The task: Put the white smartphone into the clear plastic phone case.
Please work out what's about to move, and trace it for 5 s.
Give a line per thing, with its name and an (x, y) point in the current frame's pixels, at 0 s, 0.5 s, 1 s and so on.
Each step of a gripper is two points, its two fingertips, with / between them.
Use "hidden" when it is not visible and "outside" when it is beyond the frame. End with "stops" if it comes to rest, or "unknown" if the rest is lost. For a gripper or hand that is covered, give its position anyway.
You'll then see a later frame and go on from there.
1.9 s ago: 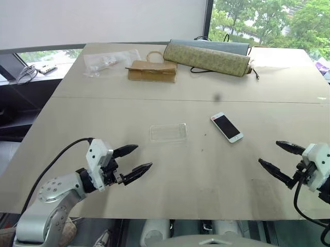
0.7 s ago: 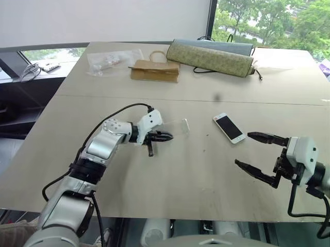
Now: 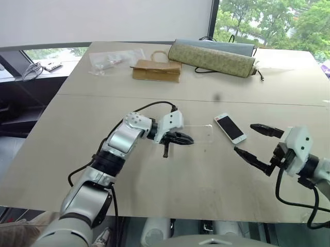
clear plastic phone case: (195, 134) (192, 141) (189, 141) stops
white smartphone: (229, 128) (229, 128) (226, 127) (226, 127) (226, 127) (222, 127) (223, 127) (223, 127) (222, 126) (215, 127) (202, 136)
left gripper: (193, 140)/(194, 143) (191, 144)/(192, 150) (182, 129)/(186, 152) (167, 123)/(173, 147) (162, 120)/(171, 146) (156, 130)/(166, 152) (146, 143)/(156, 165) (148, 131)/(158, 155) (152, 121)/(165, 142) (152, 122)/(165, 142) (147, 135)/(158, 156)
right gripper: (250, 126)/(234, 148) (249, 132)/(233, 153) (249, 131)/(234, 147) (236, 125)/(223, 136) (232, 123)/(220, 134) (223, 118)/(213, 129) (221, 110)/(209, 126) (230, 120)/(215, 133) (231, 124)/(218, 135) (222, 123)/(213, 136) (207, 127)/(204, 146)

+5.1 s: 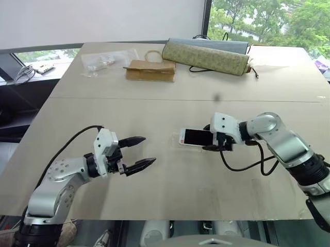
white smartphone: (199, 137) (195, 138) (192, 136) (191, 134) (191, 137) (190, 140) (190, 143) stops
left gripper: (146, 138)/(156, 158) (145, 133)/(156, 153) (144, 127)/(156, 146) (143, 114)/(157, 132) (143, 125)/(156, 143) (142, 135)/(154, 154) (140, 143)/(152, 162) (152, 149)/(153, 151) (160, 147)/(161, 149) (164, 145)/(165, 147) (164, 145)/(165, 147)
right gripper: (204, 128)/(202, 148) (200, 128)/(199, 148) (197, 127)/(196, 146) (197, 125)/(195, 144) (195, 127)/(195, 147) (194, 129)/(194, 151) (192, 130)/(194, 153) (190, 132)/(189, 134) (182, 136)/(181, 138) (179, 142)/(179, 144) (178, 142)/(177, 145)

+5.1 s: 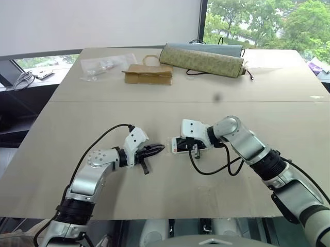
left gripper: (164, 145)/(165, 147) (167, 145)/(168, 147) (167, 145)/(168, 147) (167, 145)/(168, 147) (167, 145)/(168, 147) (167, 145)/(168, 147) (167, 145)/(168, 147) (168, 145)/(169, 147) (167, 144)/(168, 146) (164, 142)/(165, 144) (170, 141)/(171, 143)
right gripper: (177, 143)/(177, 145) (200, 128)/(200, 130) (214, 137)/(213, 139) (208, 141)/(207, 143) (197, 144)/(197, 146) (202, 138)/(202, 140) (205, 144)/(205, 146) (204, 144)/(203, 146) (208, 143)/(208, 145) (205, 143)/(205, 145) (208, 141)/(208, 143)

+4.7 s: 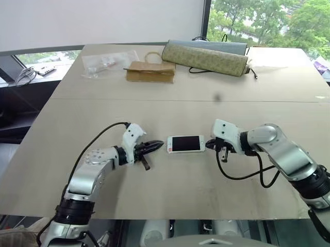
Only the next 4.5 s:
left gripper: (163, 141)/(164, 143) (175, 141)/(176, 143) (183, 141)/(184, 143) (185, 141)/(186, 143) (185, 143)/(186, 145) (185, 146)/(186, 148) (185, 147)/(186, 149) (185, 146)/(186, 148) (184, 138)/(186, 142) (175, 123)/(181, 134)
right gripper: (205, 144)/(205, 146) (210, 139)/(210, 141) (208, 136)/(208, 138) (199, 137)/(199, 139) (198, 139)/(197, 141) (196, 141)/(195, 143) (194, 141)/(194, 143) (200, 143)/(199, 145) (209, 135)/(206, 140) (221, 121)/(210, 136)

